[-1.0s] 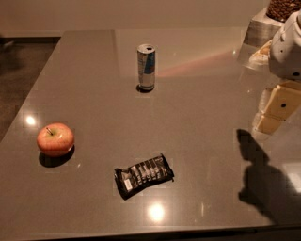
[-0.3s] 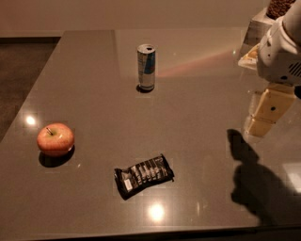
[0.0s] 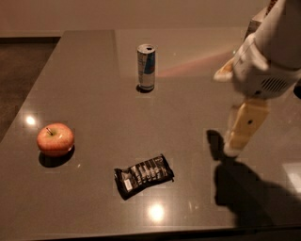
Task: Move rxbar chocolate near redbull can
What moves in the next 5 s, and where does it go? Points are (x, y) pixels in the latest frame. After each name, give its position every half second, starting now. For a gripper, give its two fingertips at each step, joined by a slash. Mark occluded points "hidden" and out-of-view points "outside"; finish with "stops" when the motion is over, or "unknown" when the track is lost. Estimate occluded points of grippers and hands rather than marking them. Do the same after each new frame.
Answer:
black rxbar chocolate bar: (144, 176) (144, 176) (144, 176) (144, 176) (144, 176) (143, 175) (149, 167) (160, 152) (173, 125) (172, 110) (169, 100)
robot gripper: (230, 153)/(215, 78) (210, 171)/(189, 96) (189, 190)/(165, 115) (171, 201)/(147, 130) (158, 199)/(137, 141) (150, 186)/(138, 154) (154, 172)/(149, 156) (163, 152)/(161, 142) (175, 118)/(173, 112) (174, 105)/(173, 100) (170, 94)/(169, 89)

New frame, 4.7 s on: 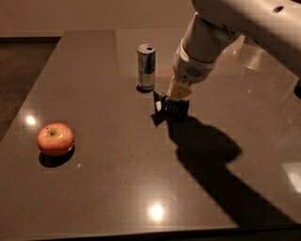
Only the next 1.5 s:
black rxbar chocolate bar: (171, 105) (167, 97) (166, 93) (162, 98)
robot gripper: (173, 100)/(171, 95) (168, 91)/(167, 86) (166, 88)/(165, 83) (164, 96)/(163, 82)

